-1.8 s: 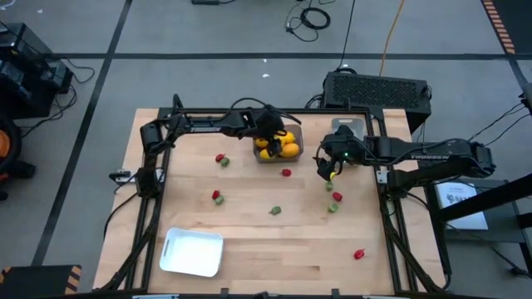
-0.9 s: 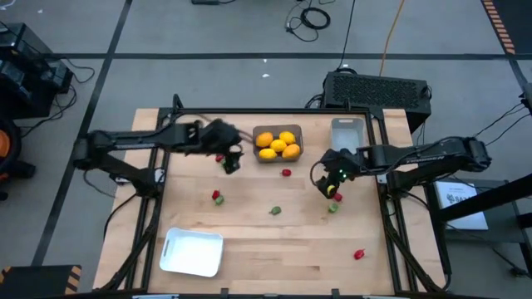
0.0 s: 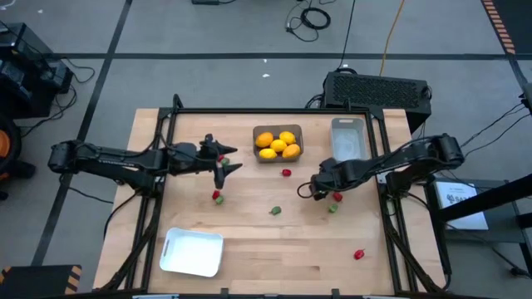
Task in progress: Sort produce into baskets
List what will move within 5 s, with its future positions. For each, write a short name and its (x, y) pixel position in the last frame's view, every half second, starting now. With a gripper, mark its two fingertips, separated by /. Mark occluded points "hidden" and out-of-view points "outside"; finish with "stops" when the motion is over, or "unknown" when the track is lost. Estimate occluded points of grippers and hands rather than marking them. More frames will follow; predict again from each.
robot's left gripper: (238, 150)/(243, 164) (238, 151)/(242, 166) (238, 152)/(242, 167) (238, 152)/(242, 167) (237, 152)/(242, 167) (237, 152)/(242, 166) (237, 152)/(242, 167) (233, 153)/(238, 168) (218, 143)/(226, 156) (207, 136)/(217, 147) (205, 138)/(215, 151)
robot's right gripper: (322, 186)/(335, 180) (321, 188)/(334, 183) (321, 190)/(328, 187) (318, 189)/(321, 187) (318, 153)/(322, 150) (338, 135)/(342, 132) (341, 133)/(348, 129) (332, 136)/(342, 130) (294, 145)/(302, 137) (245, 181)/(245, 168) (219, 201)/(217, 189)

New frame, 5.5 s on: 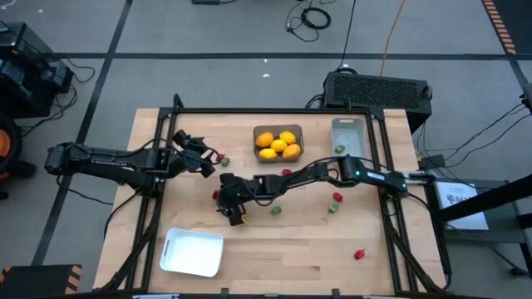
red pepper: (216, 195) hidden hidden hidden (176, 145) stops
robot's left gripper: (205, 138)/(215, 150) (205, 138)/(215, 150) (205, 138)/(215, 150) (205, 138)/(215, 150) (205, 138)/(215, 150) (205, 138)/(215, 150) (205, 138)/(215, 150) (205, 138)/(216, 150) (206, 138)/(217, 150) (212, 140)/(223, 151) (230, 164)/(236, 177)
robot's right gripper: (216, 209)/(213, 198) (216, 204)/(215, 193) (218, 207)/(216, 196) (218, 210)/(216, 199) (214, 210)/(213, 199) (215, 211)/(215, 202) (220, 199)/(219, 193) (271, 158)/(271, 151) (324, 135)/(326, 130) (347, 144)/(351, 139) (349, 145)/(355, 138)

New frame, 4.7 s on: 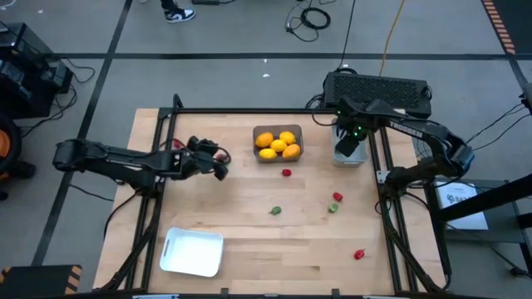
green pepper: (224, 162) (224, 162) hidden hidden hidden hidden hidden hidden (279, 147) hidden hidden
robot's left gripper: (219, 145)/(230, 156) (226, 165)/(232, 179) (221, 153)/(226, 168) (227, 155)/(228, 169) (229, 153)/(230, 166) (227, 157)/(228, 170) (226, 160)/(227, 169) (231, 157)/(231, 162) (274, 147)/(275, 153) (318, 147)/(320, 153) (346, 140)/(347, 146)
robot's right gripper: (349, 143)/(353, 139) (349, 145)/(355, 137) (340, 135)/(347, 127) (310, 161)/(312, 152) (293, 186)/(294, 174) (288, 195)/(289, 183) (288, 195)/(289, 183) (293, 196)/(294, 184) (299, 187)/(301, 175) (310, 171)/(313, 159) (312, 164)/(315, 152)

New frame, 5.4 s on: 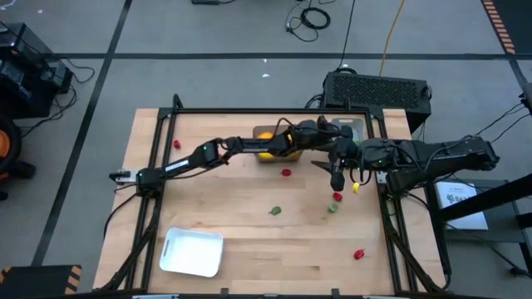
robot's left gripper: (348, 133)/(350, 139) (346, 131)/(349, 138) (336, 137)/(340, 148) (293, 140)/(294, 153) (254, 120)/(257, 134) (240, 139)/(244, 154) (253, 155)/(255, 170) stops
robot's right gripper: (312, 161)/(315, 149) (312, 161)/(315, 149) (313, 159)/(316, 148) (315, 158)/(318, 146) (308, 178)/(309, 167) (312, 210)/(313, 199) (333, 215)/(330, 204) (335, 215)/(330, 206) (337, 214)/(332, 205) (329, 213)/(326, 208) (331, 196)/(329, 192)

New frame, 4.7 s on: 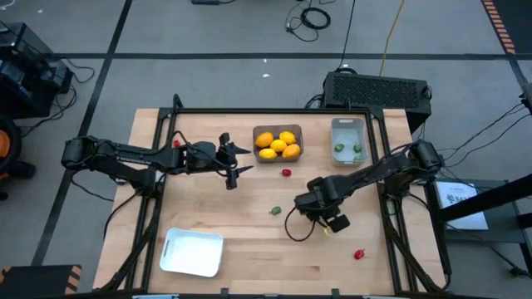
robot's right gripper: (326, 211)/(324, 207) (334, 180)/(332, 176) (339, 143)/(338, 139) (347, 132)/(347, 125) (330, 150)/(331, 143) (306, 180)/(304, 171) (283, 209)/(280, 200) (278, 218)/(274, 204) (275, 218)/(271, 202) (275, 216)/(273, 206) (287, 208)/(286, 204)

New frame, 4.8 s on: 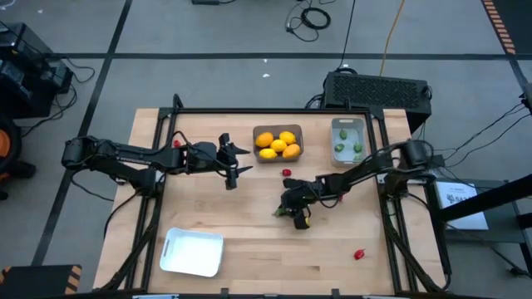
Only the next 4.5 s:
robot's right gripper: (279, 214)/(278, 208) (298, 195)/(298, 191) (282, 210)/(280, 200) (277, 222)/(274, 207) (279, 219)/(276, 209) (282, 211)/(281, 209) (280, 217)/(278, 208) (280, 224)/(277, 209) (279, 219)/(278, 212) (290, 207)/(290, 204)

